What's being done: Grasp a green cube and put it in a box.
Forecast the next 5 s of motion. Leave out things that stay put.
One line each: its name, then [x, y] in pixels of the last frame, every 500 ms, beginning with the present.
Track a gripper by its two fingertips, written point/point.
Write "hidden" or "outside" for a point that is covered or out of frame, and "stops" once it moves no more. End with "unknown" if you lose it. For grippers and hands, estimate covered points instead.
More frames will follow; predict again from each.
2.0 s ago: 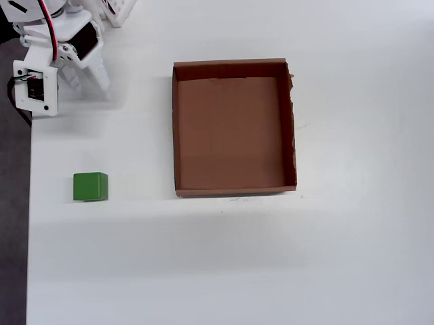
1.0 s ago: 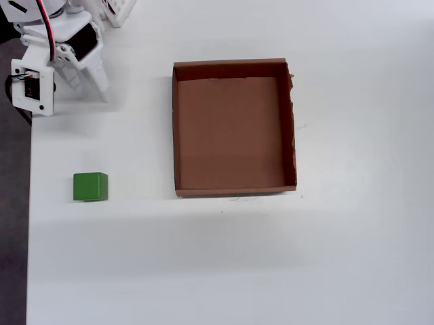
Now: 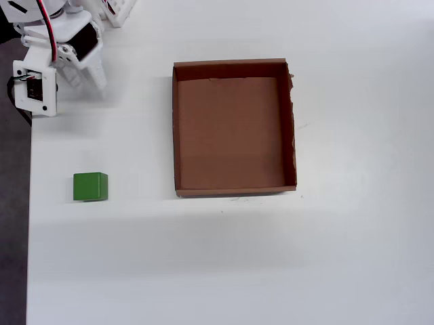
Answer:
green cube: [90, 186] [90, 186] [90, 186] [90, 186] [90, 186] [90, 186] [90, 186] [90, 186] [91, 187] [96, 189] [118, 196]
white robot gripper: [104, 94]/[77, 87] [100, 123]/[68, 115] [96, 151]/[60, 143] [102, 189]/[57, 178] [115, 196]/[66, 185] [113, 195]/[67, 185] [111, 195]/[68, 185] [110, 195]/[69, 186] [109, 193]/[74, 186] [113, 192]/[82, 187] [139, 192]/[104, 192]

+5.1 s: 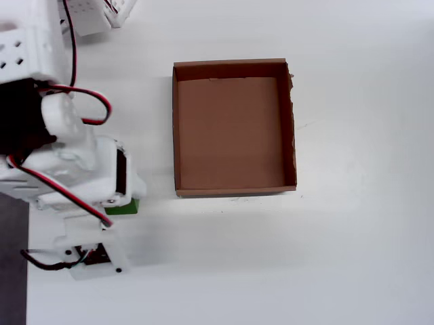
green cube: [123, 197] [182, 171] [223, 138] [232, 138] [227, 145] [225, 153] stops
white robot gripper: [144, 192]/[108, 194] [201, 165]/[165, 173] [241, 132]/[207, 142] [248, 132]/[217, 142] [245, 139]/[207, 150] [230, 150]/[186, 157] [143, 141]/[100, 139] [101, 109]/[61, 104] [99, 88]/[64, 84] [101, 87]/[71, 84] [101, 90]/[73, 88]

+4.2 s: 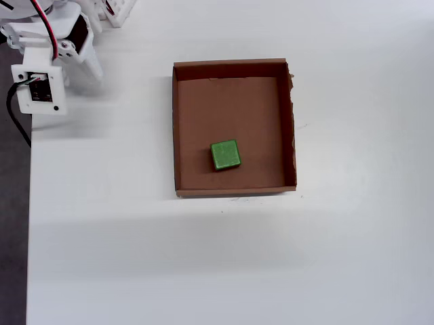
white robot gripper: [101, 85]/[69, 83] [101, 88]/[72, 86] [102, 91]/[75, 89] [102, 94]/[76, 91] [101, 96]/[75, 91] [101, 98]/[73, 91] stops

